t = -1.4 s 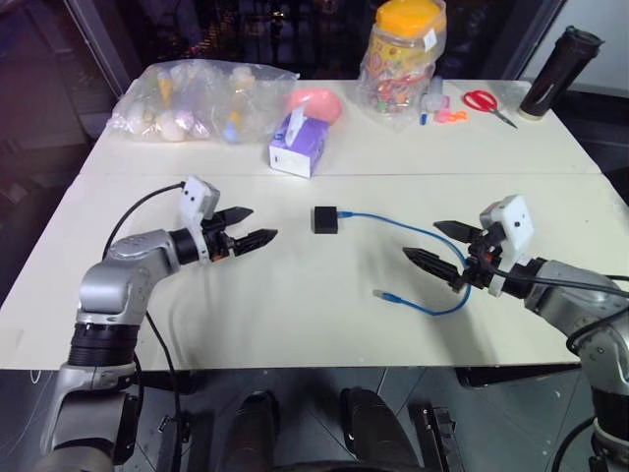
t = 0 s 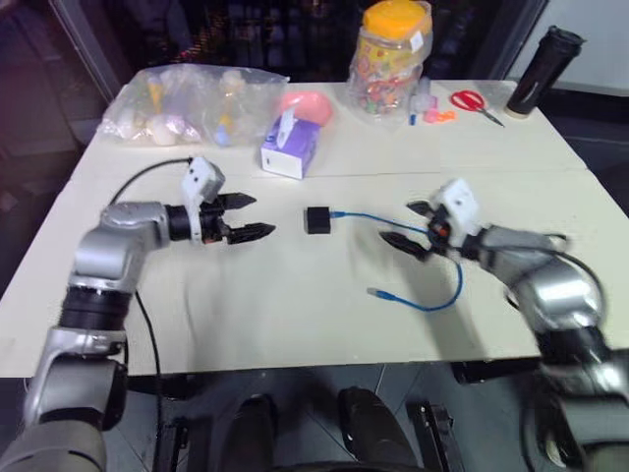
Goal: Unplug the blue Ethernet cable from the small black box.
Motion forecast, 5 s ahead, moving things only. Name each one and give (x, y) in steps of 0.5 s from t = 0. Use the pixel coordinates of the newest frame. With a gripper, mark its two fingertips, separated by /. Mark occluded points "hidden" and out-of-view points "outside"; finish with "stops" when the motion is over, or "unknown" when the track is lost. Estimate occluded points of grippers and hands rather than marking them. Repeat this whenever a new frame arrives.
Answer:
small black box: (317, 219) (314, 218) (329, 200) (346, 155) (348, 142) (346, 148) (349, 149) (353, 151) (355, 155) (355, 162) (355, 169)
blue Ethernet cable: (397, 261) (394, 260) (406, 254) (413, 228) (415, 219) (418, 222) (426, 223) (434, 225) (440, 230) (445, 239) (450, 248)
left gripper: (258, 200)/(276, 227) (253, 213)/(274, 242) (245, 206)/(269, 229) (296, 156)/(312, 168) (331, 136)/(340, 141) (338, 140)/(346, 144) (343, 142)/(351, 144) (348, 143)/(356, 144) (351, 148)/(358, 147) (352, 155)/(358, 156) (353, 163)/(357, 165)
right gripper: (406, 205)/(378, 234) (347, 205)/(331, 229) (350, 195)/(346, 204) (371, 148)/(367, 156) (375, 132)/(370, 141) (372, 138)/(367, 144) (376, 139)/(372, 141) (381, 139)/(376, 137) (389, 145)/(385, 142) (405, 158)/(401, 156) (420, 172)/(416, 171)

